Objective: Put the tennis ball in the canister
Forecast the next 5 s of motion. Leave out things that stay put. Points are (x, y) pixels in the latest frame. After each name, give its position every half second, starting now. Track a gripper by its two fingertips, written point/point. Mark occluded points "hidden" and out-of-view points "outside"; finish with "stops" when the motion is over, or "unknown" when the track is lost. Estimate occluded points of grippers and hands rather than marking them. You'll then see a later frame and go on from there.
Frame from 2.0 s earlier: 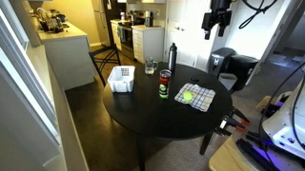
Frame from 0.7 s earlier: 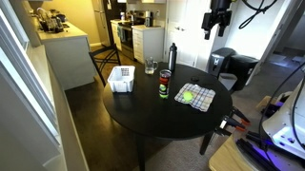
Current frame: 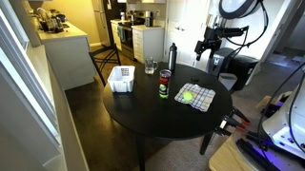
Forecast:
gripper: (210, 58)/(198, 60) (209, 71)/(198, 73) (208, 79)/(197, 81) (208, 79)/(196, 81) (205, 84)/(194, 86) (197, 90)/(186, 92) (194, 93)/(184, 94) (193, 95)/(184, 98) (194, 97)/(185, 101) stops

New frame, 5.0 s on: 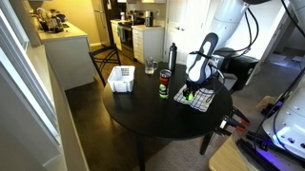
yellow-green tennis ball: (189, 96) (188, 95) (184, 88) (180, 80) (179, 76) (176, 72) (173, 68) (173, 68) (171, 68) (169, 69) (168, 70)
gripper: (193, 97)/(187, 100) (192, 95)/(187, 98) (188, 88)/(182, 91) (184, 81)/(179, 84) (184, 77)/(178, 80) (181, 73)/(175, 76) (178, 70)/(172, 72) (177, 69)/(171, 71) (175, 70)/(169, 71) (173, 71)/(168, 72) (171, 72)/(166, 73)

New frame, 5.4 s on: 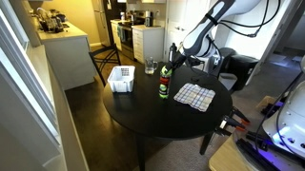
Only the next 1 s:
yellow-green tennis ball: (166, 71) (164, 84) (164, 85)

